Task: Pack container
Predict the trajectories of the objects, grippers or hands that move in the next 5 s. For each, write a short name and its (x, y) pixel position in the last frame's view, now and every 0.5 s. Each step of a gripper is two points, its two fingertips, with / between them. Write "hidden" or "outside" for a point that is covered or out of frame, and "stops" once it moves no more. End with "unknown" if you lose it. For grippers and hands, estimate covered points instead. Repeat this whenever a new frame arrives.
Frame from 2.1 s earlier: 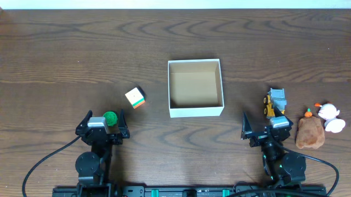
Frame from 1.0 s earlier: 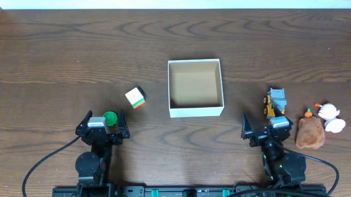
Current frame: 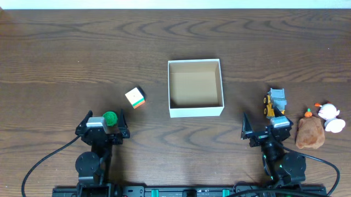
yellow and grey toy truck: (275, 103) (275, 103) (275, 103) (275, 103) (274, 103) (273, 104) (272, 99) (232, 75) (205, 70) (206, 83) (210, 81)
robot's left gripper: (92, 112)/(121, 110) (87, 108)/(116, 102) (89, 105)/(118, 98) stops
robot's right gripper: (244, 113)/(273, 108) (261, 102)/(291, 105) (280, 82)/(310, 87) (271, 91)/(297, 96) (264, 99)/(282, 101) (267, 100)/(279, 102) (267, 100)/(279, 102) (230, 53)/(243, 52) (194, 72)/(206, 71) (199, 80)/(212, 79) (195, 76)/(221, 73)

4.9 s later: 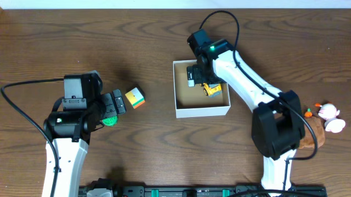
brown plush animal: (310, 131) (310, 131) (310, 131) (310, 131) (302, 128) (260, 56) (191, 72) (188, 83) stops
robot's right gripper: (195, 80)/(220, 78) (262, 58)/(296, 66) (302, 104)/(330, 120) (300, 123)/(323, 136) (304, 122)/(304, 123) (254, 57)/(255, 57) (192, 72)/(193, 72) (186, 82)/(192, 83) (181, 73)/(206, 74) (288, 67)/(316, 86) (332, 98)/outside

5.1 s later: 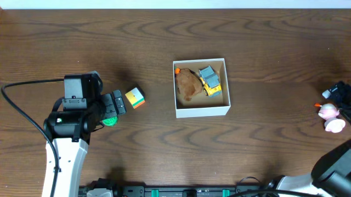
pink and white toy duck: (331, 118) (329, 117) (320, 98) (252, 71) (212, 80) (212, 96) (211, 99) stops
robot's left gripper: (92, 107)/(120, 99) (92, 107)/(120, 99) (92, 107)/(120, 99) (92, 107)/(120, 99) (92, 107)/(120, 99) (92, 107)/(120, 99) (92, 107)/(120, 99) (96, 100)/(124, 91) (117, 102)/(139, 88) (122, 107)/(140, 95) (126, 104)/(136, 98)
robot's right gripper: (333, 101)/outside (322, 112)/(339, 127) (326, 101)/(326, 101) (242, 66)/(242, 66) (213, 90)/(213, 90) (205, 102)/(220, 99) (207, 66)/(227, 62) (278, 60)/(307, 74) (268, 79)/(296, 89) stops

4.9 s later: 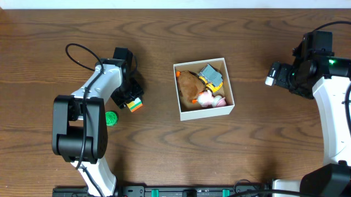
multicoloured puzzle cube: (133, 101) (139, 95) hidden hidden hidden hidden (188, 106) stops
robot's left gripper: (126, 105)/(137, 98) (133, 96)/(144, 91) (197, 77)/(210, 84) (199, 87)/(214, 100) (162, 78)/(188, 89) (79, 101)/(105, 86) (98, 119)/(120, 106) (105, 119)/(119, 111) (106, 120)/(119, 112) (107, 119)/(118, 113) (158, 75)/(171, 79)

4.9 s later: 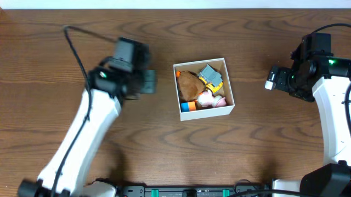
robot's left gripper: (141, 78)/(155, 80) (189, 93)/(199, 101) (165, 82)/(190, 95) (94, 64)/(125, 62) (90, 81)/(124, 81) (86, 121)/(120, 122) stops
robot's right gripper: (267, 83)/(296, 92) (267, 84)/(296, 92) (267, 84)/(295, 92) (245, 62)/(274, 63) (259, 66)/(292, 71) (263, 113)/(295, 119) (263, 121)/(294, 127) (262, 111)/(294, 113) (263, 104)/(296, 104) (254, 110)/(284, 109) (254, 110)/(284, 109)

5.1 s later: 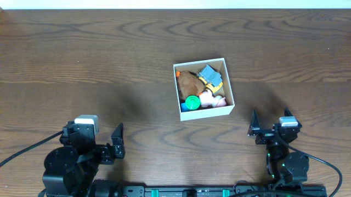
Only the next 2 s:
robot's left gripper: (87, 123)/(121, 125) (83, 129)/(115, 126) (87, 109)/(116, 107) (88, 113)/(117, 110) (88, 113)/(117, 110)

